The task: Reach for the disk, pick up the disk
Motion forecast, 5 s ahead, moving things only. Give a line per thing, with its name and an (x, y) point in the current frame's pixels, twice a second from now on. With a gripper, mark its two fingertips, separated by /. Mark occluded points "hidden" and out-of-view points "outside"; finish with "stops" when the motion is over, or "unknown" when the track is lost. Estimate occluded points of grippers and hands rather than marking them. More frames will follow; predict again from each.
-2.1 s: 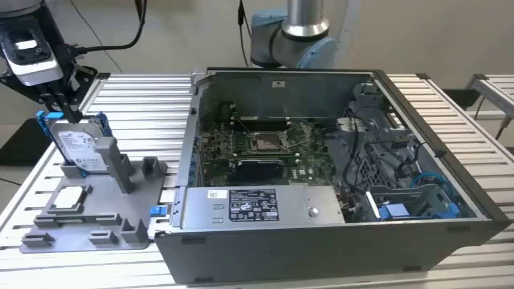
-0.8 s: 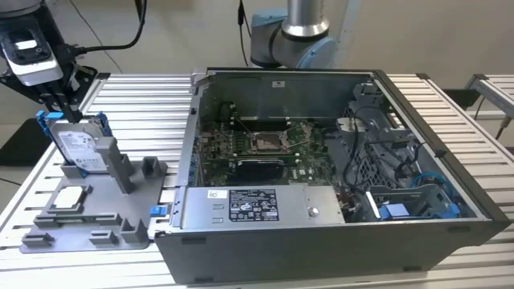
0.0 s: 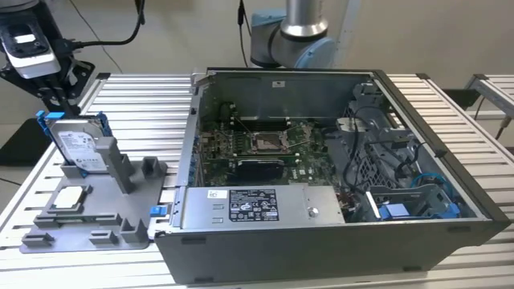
gripper: (74, 115)/(74, 115) (61, 115)/(61, 115) (55, 112)/(55, 112) (57, 108)/(57, 108) (56, 110)/(56, 110) stops

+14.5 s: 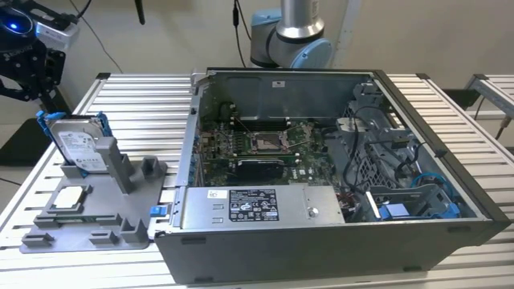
gripper: (52, 113)/(52, 113) (52, 113)/(52, 113) (52, 113)/(52, 113) (53, 112)/(53, 112) (64, 97)/(33, 120) (68, 94)/(31, 122) (69, 97)/(34, 126) (70, 101)/(39, 130) (72, 104)/(44, 134) (73, 108)/(47, 138) (75, 111)/(51, 141)

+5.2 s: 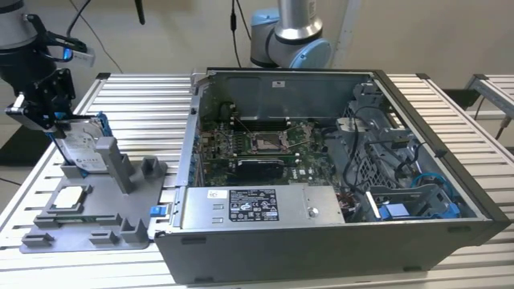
hard disk in blue caddy: (84, 146) (84, 146) (84, 145) (84, 144) (84, 142) (84, 140) (80, 133) (76, 125) (72, 116) (67, 106) (61, 95)
gripper: (75, 113)/(52, 143) (77, 116)/(55, 146) (79, 120)/(57, 150) (80, 123)/(59, 153) (73, 141)/(73, 141) (70, 137)/(70, 137) (65, 129)/(65, 129) (59, 120)/(59, 120) (53, 110)/(53, 110) (47, 100)/(47, 100) (40, 89)/(40, 89)

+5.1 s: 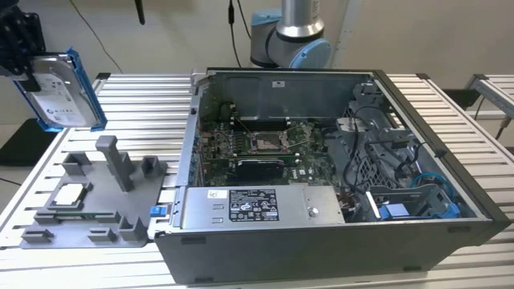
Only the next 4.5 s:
hard disk in blue caddy: (60, 93) (63, 84) (66, 75) (68, 66) (73, 61) (80, 59) (84, 59) (86, 59) (89, 59) (94, 59)
gripper: (39, 86)/(39, 86) (31, 74)/(31, 74) (33, 64)/(33, 64) (43, 57)/(43, 57) (55, 53)/(55, 53) (63, 53)/(63, 53) (64, 53)/(64, 53) (65, 53)/(65, 53) (69, 53)/(69, 53) (76, 53)/(76, 53)

